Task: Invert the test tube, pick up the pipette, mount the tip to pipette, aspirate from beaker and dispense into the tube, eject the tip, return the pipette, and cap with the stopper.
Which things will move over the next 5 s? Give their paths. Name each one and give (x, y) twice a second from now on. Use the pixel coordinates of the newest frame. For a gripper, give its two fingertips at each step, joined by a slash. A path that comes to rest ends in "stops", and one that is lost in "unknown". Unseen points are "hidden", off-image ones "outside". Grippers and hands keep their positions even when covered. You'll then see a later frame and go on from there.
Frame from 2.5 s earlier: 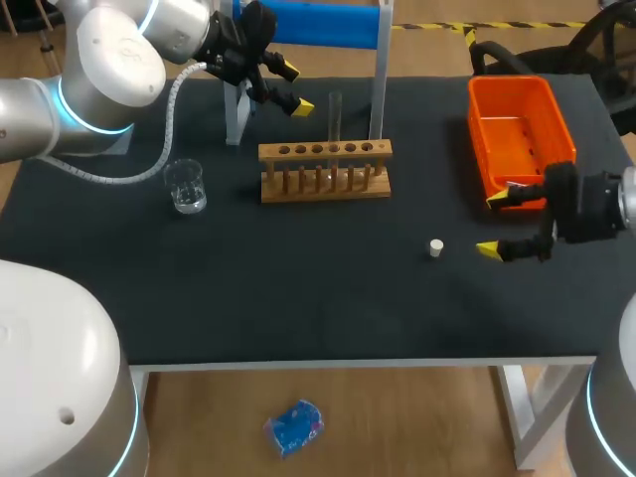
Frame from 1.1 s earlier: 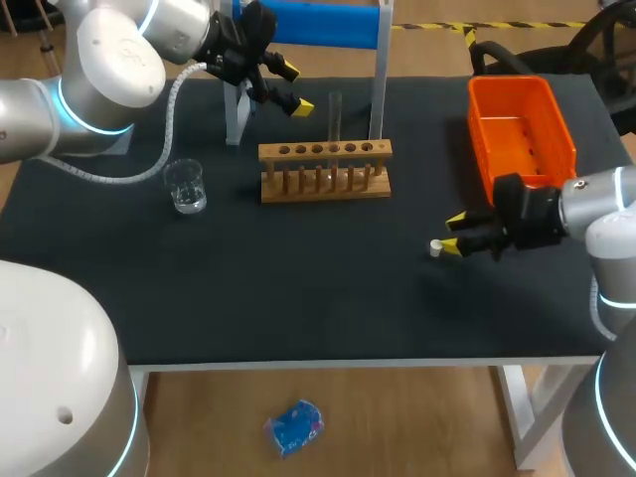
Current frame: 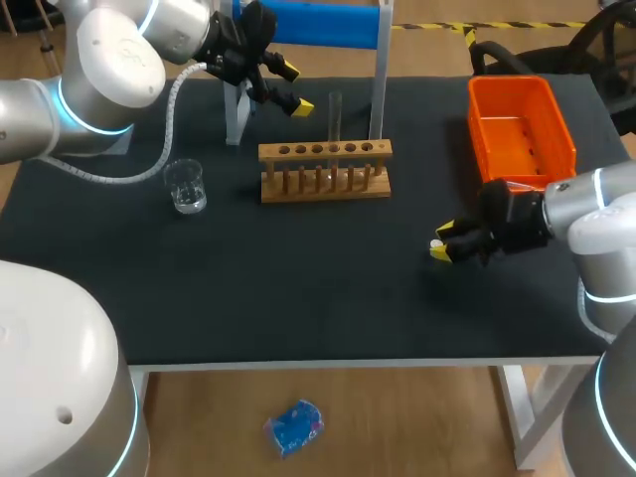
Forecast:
small white stopper: (436, 247) (436, 247) (436, 247) (435, 248) (434, 248) (434, 241) (437, 212) (433, 166) (424, 144) (413, 128) (384, 109)
robot's right gripper: (430, 253)/(434, 237) (428, 252)/(432, 238) (429, 252)/(433, 239) (429, 253)/(433, 242) (430, 250)/(431, 244) (429, 243)/(431, 238) (434, 214)/(435, 208) (434, 168)/(435, 163) (418, 136)/(419, 130) (413, 131)/(414, 125) (379, 105)/(380, 100)

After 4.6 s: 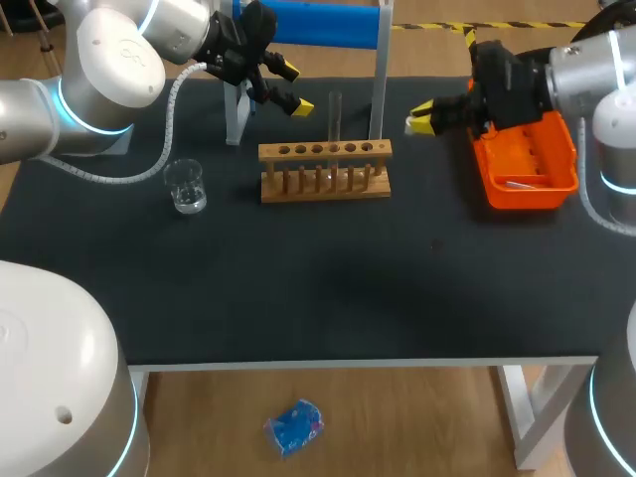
small white stopper: (410, 125) (378, 105) (355, 92) (344, 88) (339, 87) (337, 86) (336, 89) (336, 91) stops
robot's right gripper: (408, 125)/(409, 120) (373, 102)/(373, 96) (352, 90)/(352, 85) (340, 86)/(340, 82) (336, 85)/(336, 81) (334, 85)/(334, 81) (332, 87)/(332, 83) (332, 87)/(332, 83) (333, 92)/(333, 88) stops

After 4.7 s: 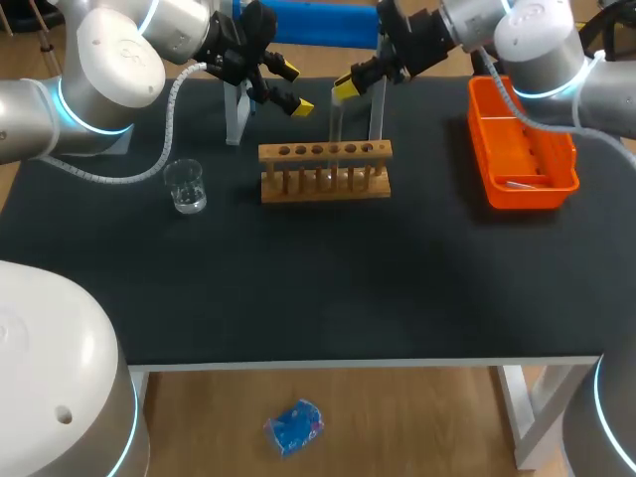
robot's right gripper: (333, 95)/(333, 91) (334, 96)/(334, 93) (335, 98)/(335, 95) (335, 98)/(335, 95) (334, 99)/(334, 95) (337, 116)/(338, 103) (341, 108)/(339, 83) (344, 94)/(338, 66) (346, 96)/(340, 68) (341, 91)/(336, 79) (337, 85)/(337, 85)

